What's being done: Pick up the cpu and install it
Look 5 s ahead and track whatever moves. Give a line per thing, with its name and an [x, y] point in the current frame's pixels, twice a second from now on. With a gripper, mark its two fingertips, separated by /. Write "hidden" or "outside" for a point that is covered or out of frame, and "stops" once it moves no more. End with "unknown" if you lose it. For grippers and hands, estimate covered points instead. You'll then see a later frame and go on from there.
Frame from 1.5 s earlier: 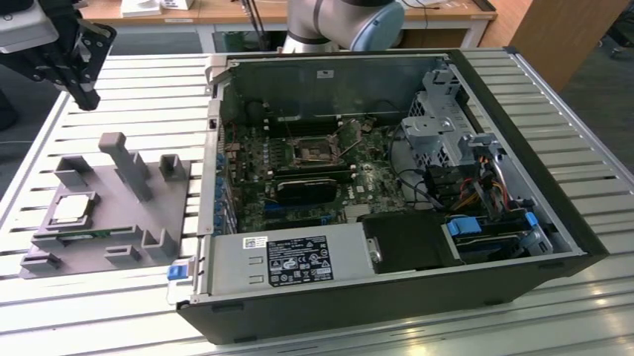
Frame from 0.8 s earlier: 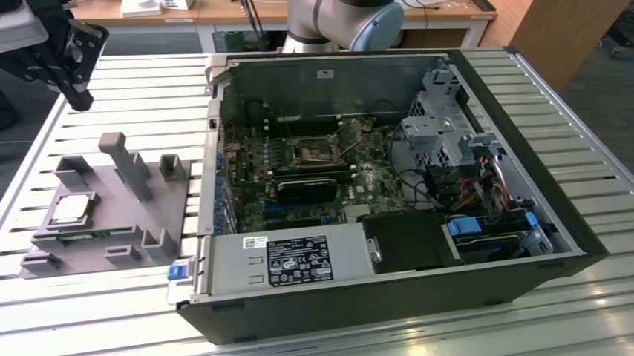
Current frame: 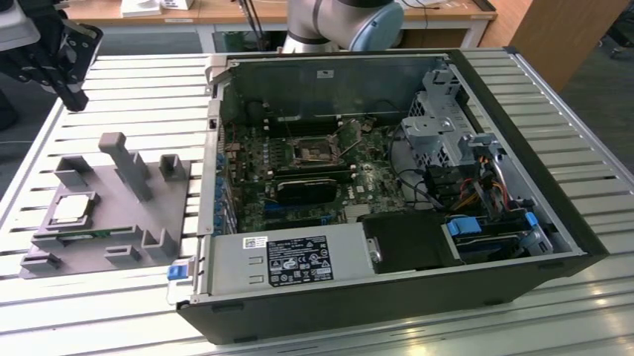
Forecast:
gripper: [85, 121]/[84, 121] [81, 121]/[81, 121] [78, 121]/[77, 121] [75, 122]/[74, 122] [72, 122]/[71, 122] [69, 122]/[68, 122] [66, 122]/[66, 122] [62, 123]/[62, 123] [53, 124]/[53, 124] [47, 124]/[46, 124] [38, 125]/[38, 125]

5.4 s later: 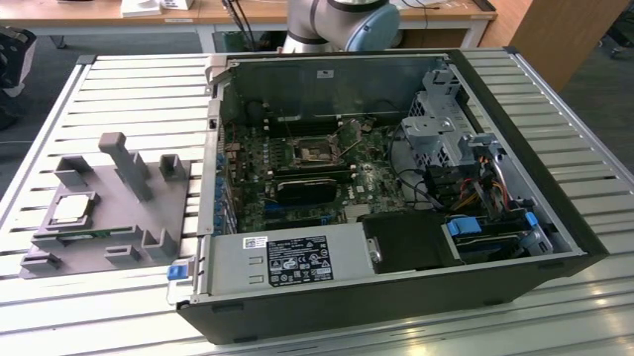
gripper: [30, 126]/[30, 126] [18, 127]/[18, 127] [8, 128]/[7, 128] outside outside outside [1, 133]/[1, 133] [3, 134]/[2, 134] [3, 135]/[3, 135] [5, 137]/[4, 137] [7, 140]/[6, 140]

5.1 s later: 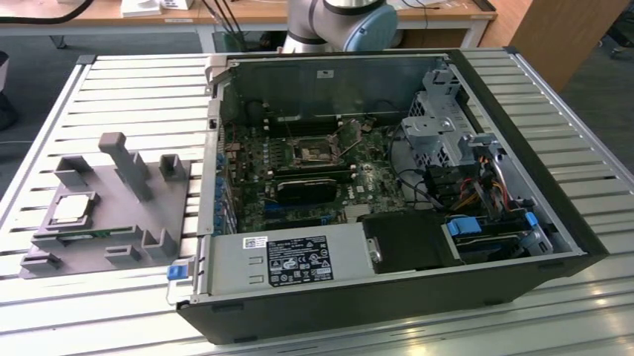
gripper: [7, 140]/[7, 140] [8, 142]/[8, 142] [12, 144]/[6, 144] [24, 147]/outside [34, 152]/outside [41, 156]/outside [44, 159]/outside [45, 160]/outside stops

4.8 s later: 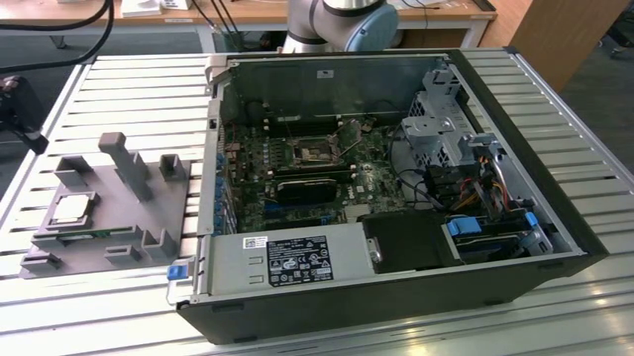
gripper: [48, 163]/outside [49, 164]/[1, 166] [50, 165]/[2, 167] [51, 166]/[3, 168] [52, 168]/[4, 169] [52, 169]/[5, 171] [54, 171]/[6, 173] [56, 175]/[9, 177] [59, 182]/[13, 184] [68, 190]/[23, 193] [72, 193]/[27, 197]

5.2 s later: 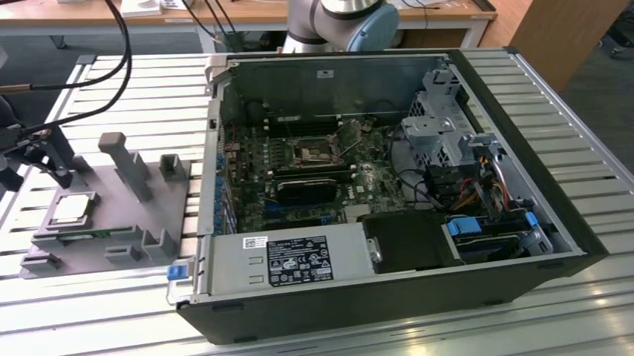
gripper: [73, 195]/[29, 198] [78, 198]/[30, 201] [81, 201]/[34, 205] [84, 204]/[37, 208] [87, 207]/[41, 211] [90, 210]/[44, 214] [91, 211]/[46, 215] [93, 213]/[49, 217] [96, 215]/[53, 219] [96, 217]/[57, 220] [96, 218]/[58, 221]

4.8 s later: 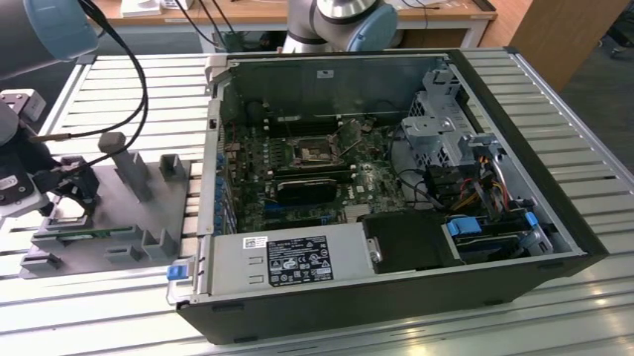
gripper: [96, 218]/[58, 221] [96, 217]/[59, 220] [95, 217]/[62, 220] [94, 217]/[62, 220] [90, 215]/[61, 218] [90, 215]/[61, 217] [89, 214]/[60, 216] stops

